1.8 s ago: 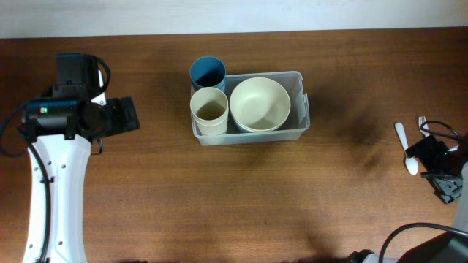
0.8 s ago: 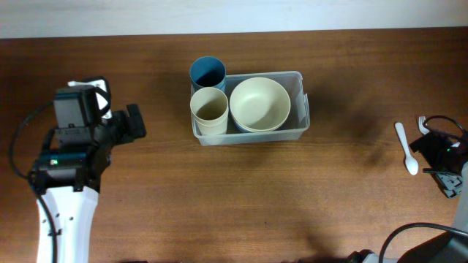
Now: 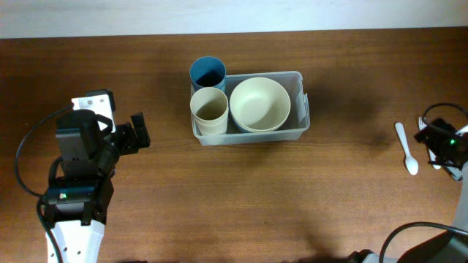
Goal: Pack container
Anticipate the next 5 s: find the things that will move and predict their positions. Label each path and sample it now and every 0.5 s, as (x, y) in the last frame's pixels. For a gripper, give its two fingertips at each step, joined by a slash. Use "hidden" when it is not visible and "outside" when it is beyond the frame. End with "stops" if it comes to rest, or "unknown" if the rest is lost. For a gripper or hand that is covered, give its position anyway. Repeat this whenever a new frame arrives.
robot's right gripper: (420, 135)/(445, 161) (408, 126)/(442, 141) (394, 143)/(430, 148) (385, 150)/(419, 147) (384, 146)/(417, 142) (380, 144)/(413, 141) (379, 142)/(411, 140) (384, 142)/(412, 141) (387, 140)/(406, 140) (390, 145)/(404, 145) (398, 146)/(401, 147)

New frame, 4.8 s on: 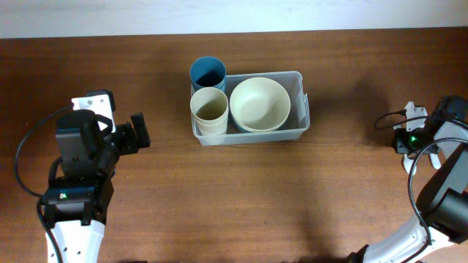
white plastic spoon: (407, 150) (404, 150) (354, 131) (309, 119) stops
robot's right gripper: (393, 146)/(404, 146) (401, 146)/(401, 146) (394, 115)/(394, 115) (320, 79)/(320, 79) (330, 81)/(354, 80) (408, 100)/(444, 105) (414, 127)/(447, 128) (419, 137)/(452, 136) (410, 146)/(441, 145) (414, 146)/(436, 145) (427, 146)/(427, 146)

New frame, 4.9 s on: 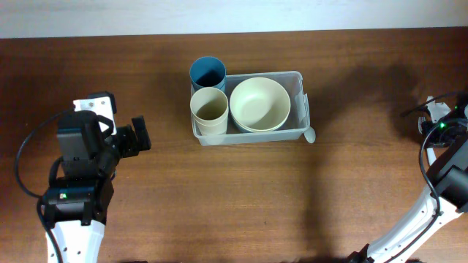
white plastic fork: (429, 142) (427, 127) (377, 114) (328, 101) (289, 92) (294, 102) (294, 109) stops
robot's right gripper: (427, 146)/(427, 146) (424, 124)/(425, 124) (348, 63)/(349, 63) (286, 74)/(286, 74) (288, 98)/(289, 98) (292, 98)/(297, 97) (314, 90)/(325, 90) (330, 94)/(346, 95) (327, 104)/(327, 104) (319, 102)/(319, 102) (313, 100)/(313, 100)

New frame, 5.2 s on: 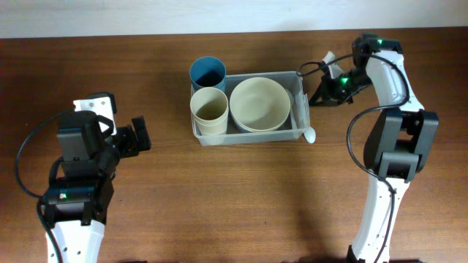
white plastic spoon: (307, 119) (307, 119) (307, 119) (307, 119) (306, 119) (305, 120) (305, 120) (305, 120) (306, 120) (307, 120) (324, 119)
robot's right gripper: (310, 104)/(310, 104) (311, 106)/(311, 106) (308, 111)/(308, 111) (302, 110)/(302, 110) (301, 110)/(301, 110) (295, 111)/(295, 111) (297, 110)/(297, 110) (299, 111)/(299, 111) (298, 116)/(298, 116) (302, 116)/(302, 116) (320, 114)/(320, 114)

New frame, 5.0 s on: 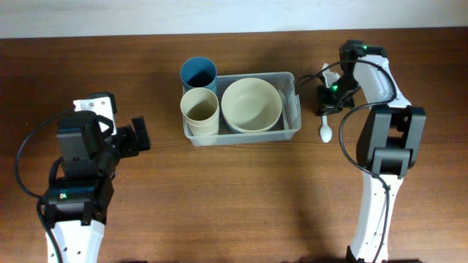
robot's right gripper: (320, 114)/(320, 114) (330, 110)/(330, 110) (342, 92)/(360, 93) (325, 102)/(345, 102) (324, 108)/(341, 109) (325, 107)/(342, 108) (324, 108)/(342, 109) (321, 108)/(340, 108) (320, 109)/(339, 109) (320, 113)/(338, 113) (328, 115)/(330, 115)

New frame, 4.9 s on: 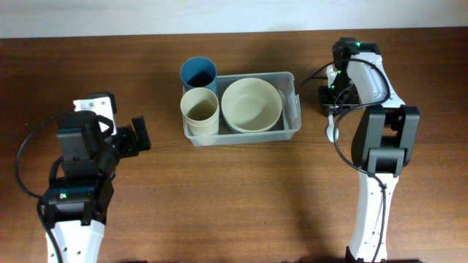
white plastic spoon: (331, 119) (331, 122) (328, 122) (329, 122) (329, 122) (329, 122) (329, 122) (329, 122) (331, 122) (332, 122) (334, 101)
robot's right gripper: (327, 115)/(331, 115) (330, 117)/(330, 117) (330, 99)/(330, 99) (328, 89)/(337, 90) (323, 108)/(332, 108) (326, 110)/(335, 110) (325, 113)/(334, 114) (323, 115)/(334, 115) (327, 119)/(331, 119) (329, 119)/(330, 119) (331, 94)/(331, 94)

